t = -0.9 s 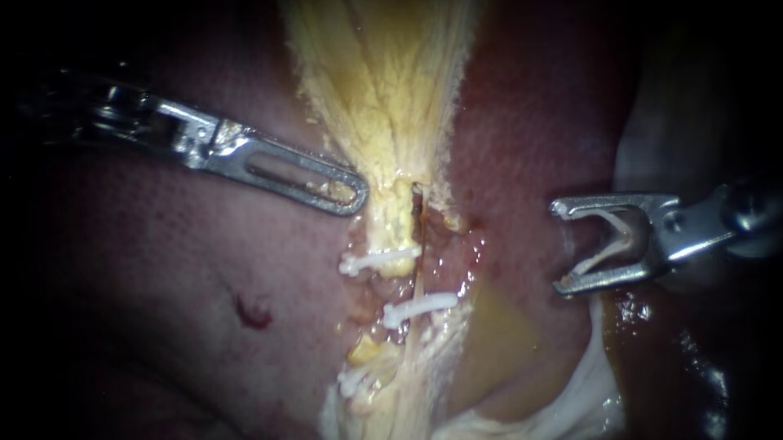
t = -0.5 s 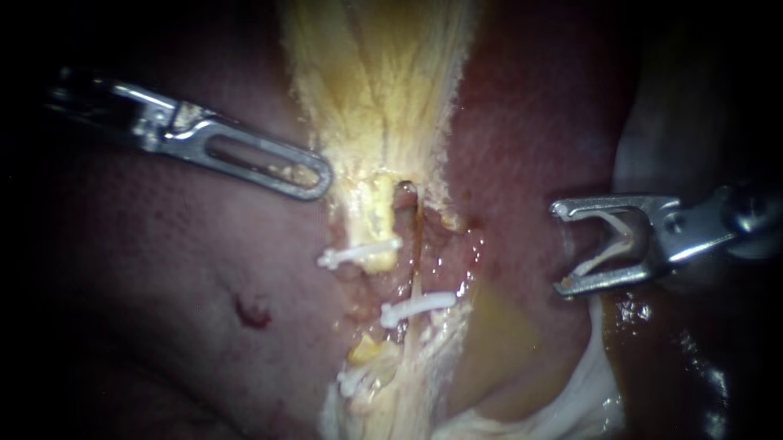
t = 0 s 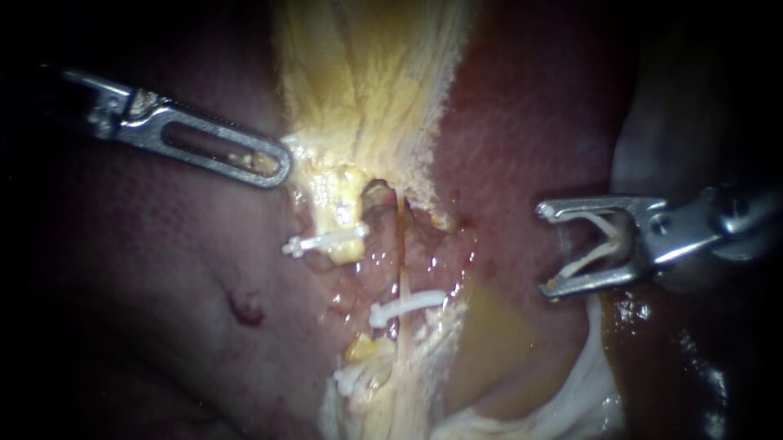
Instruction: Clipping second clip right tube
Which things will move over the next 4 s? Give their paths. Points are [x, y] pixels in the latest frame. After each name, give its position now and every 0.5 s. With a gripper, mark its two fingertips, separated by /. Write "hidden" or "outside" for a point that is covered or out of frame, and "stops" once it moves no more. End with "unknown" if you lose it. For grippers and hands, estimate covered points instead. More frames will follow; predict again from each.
white surgical clip: [582, 246] [502, 276] [453, 272] [418, 280] [406, 295] [405, 315] [408, 321] [405, 322] [405, 302]
right gripper: [538, 209]/[542, 291] [462, 246]/[461, 319] [419, 248]/[414, 311] [386, 257]/[380, 317] [369, 274]/[371, 332] [363, 296]/[369, 358] [365, 303]/[375, 364] [360, 319]/[365, 344] [359, 299]/[362, 317]

